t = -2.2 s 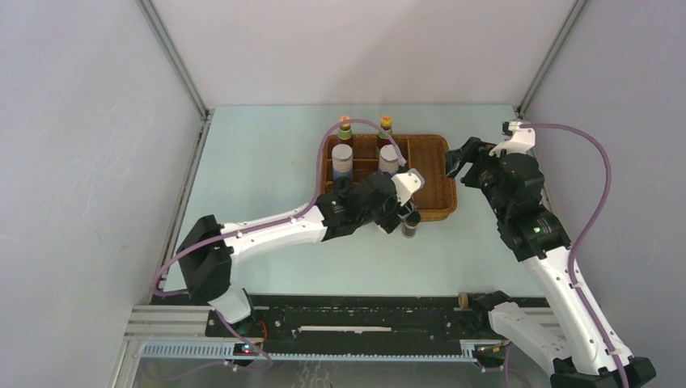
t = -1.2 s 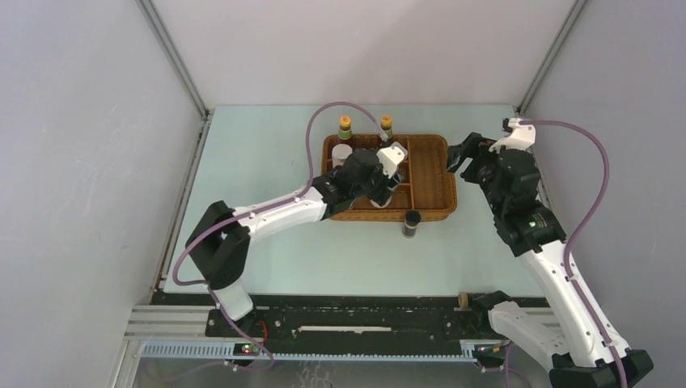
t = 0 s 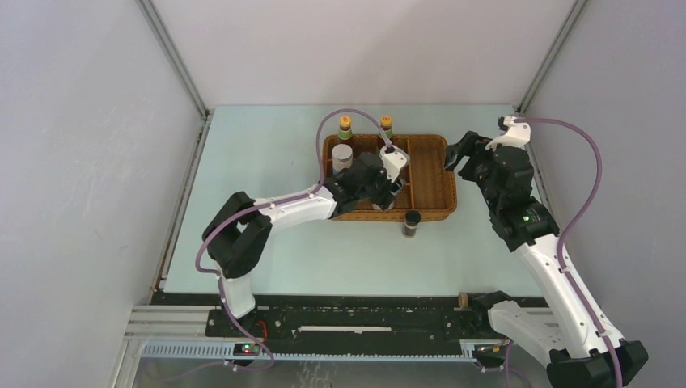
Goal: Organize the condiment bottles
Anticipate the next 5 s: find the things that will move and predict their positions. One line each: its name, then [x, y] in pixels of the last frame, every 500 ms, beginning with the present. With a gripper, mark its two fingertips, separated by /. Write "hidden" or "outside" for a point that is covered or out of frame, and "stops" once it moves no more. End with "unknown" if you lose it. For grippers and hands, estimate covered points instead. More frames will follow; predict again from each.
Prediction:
robot's left gripper: [381, 182]/[395, 196] [381, 178]/[400, 195] [378, 169]/[398, 188] [394, 176]/[409, 201] [419, 221]/[426, 251] [433, 249]/[437, 277] [449, 268]/[451, 295] [462, 265]/[465, 292] [458, 269]/[461, 295] [458, 278]/[461, 304] [459, 287]/[461, 312]
robot's right gripper: [449, 147]/[475, 153] [448, 147]/[475, 153] [450, 146]/[476, 153] [482, 138]/[508, 149] [503, 129]/[527, 144] [513, 112]/[538, 129] [513, 107]/[537, 125] [522, 89]/[547, 107] stops

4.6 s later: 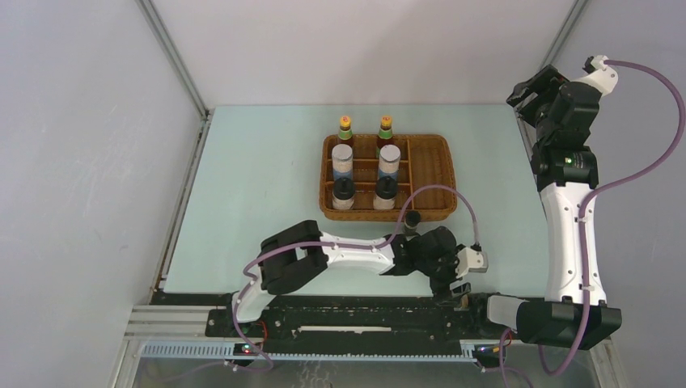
small black-capped brown spice bottle: [463, 303] [463, 303] [463, 303] [463, 303] [463, 303] [471, 297] [477, 293] [484, 290] [485, 284] [476, 276] [470, 267]
robot's left gripper: [459, 281]/[461, 306] [458, 290]/[461, 314] [465, 285]/[469, 309] [466, 286]/[470, 310] [466, 287]/[470, 310] [465, 286]/[468, 303] [468, 286]/[471, 299] [467, 282]/[470, 295] [460, 278]/[464, 290] [450, 269]/[455, 282] [443, 263]/[448, 275]

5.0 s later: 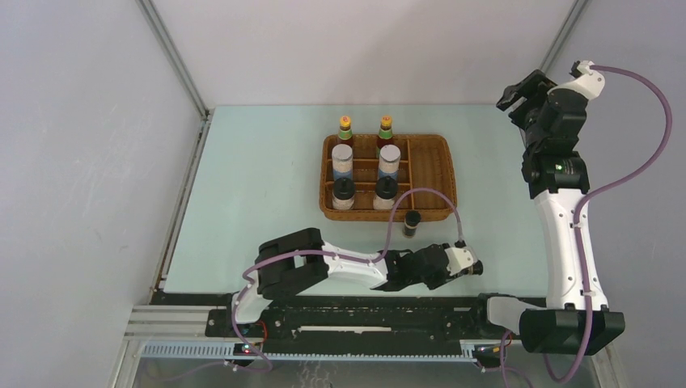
small black-capped brown spice bottle: [469, 267] [466, 254] [461, 240] [459, 223] [456, 206] [453, 193] [450, 186] [446, 184] stops
robot's left gripper: [443, 263]/[449, 275] [440, 251]/[447, 263] [433, 242]/[441, 253] [433, 228]/[443, 238] [428, 212]/[439, 222] [426, 197]/[437, 207] [425, 191]/[436, 201] [424, 187]/[436, 197] stops
robot's right gripper: [508, 88]/[534, 104] [510, 93]/[536, 109] [508, 100]/[534, 116] [508, 113]/[534, 130] [504, 131]/[529, 148] [495, 155]/[517, 175] [473, 175]/[489, 194] [460, 173]/[474, 193] [454, 168]/[468, 185] [453, 167]/[463, 179] [452, 165]/[461, 175]

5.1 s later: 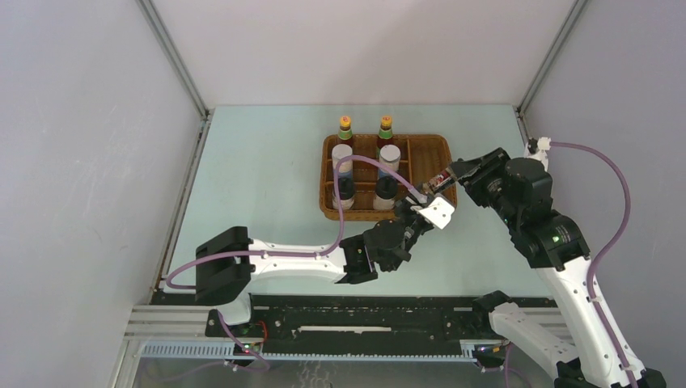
small black-capped brown spice bottle: [442, 180] [437, 178] [434, 175] [433, 170] [431, 165] [429, 148] hidden hidden hidden hidden hidden
robot's left gripper: [424, 184]/[436, 193] [419, 181]/[432, 190] [410, 174]/[438, 191] [406, 176]/[435, 193] [386, 180]/[417, 192] [366, 188]/[397, 196] [359, 197]/[389, 204] [356, 198]/[385, 205] [353, 195]/[382, 202] stops
robot's right gripper: [452, 165]/[460, 175] [448, 162]/[456, 171] [444, 164]/[454, 172] [439, 161]/[449, 167] [436, 145]/[448, 149] [428, 130]/[441, 131] [420, 131]/[433, 130] [422, 126]/[434, 125] stops

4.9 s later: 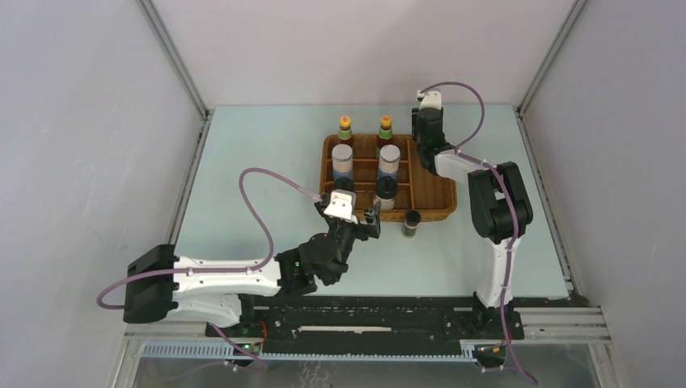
robot's right gripper: [421, 124]/[432, 124] [418, 135]/[430, 135] [415, 129]/[427, 128] [413, 126]/[425, 126] [413, 131]/[424, 131] [413, 134]/[425, 134] [414, 128]/[426, 128] [411, 132]/[423, 131] stops

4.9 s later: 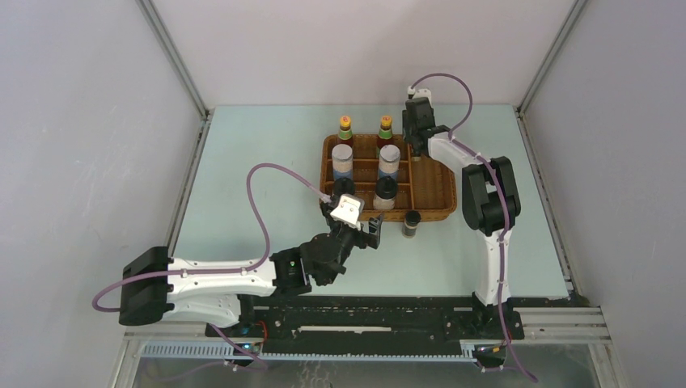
small black-capped brown spice bottle: [416, 149] [416, 150] [417, 149] [418, 149] [420, 153] [422, 154] [422, 154] [422, 155] [422, 156] [422, 160] [422, 167]

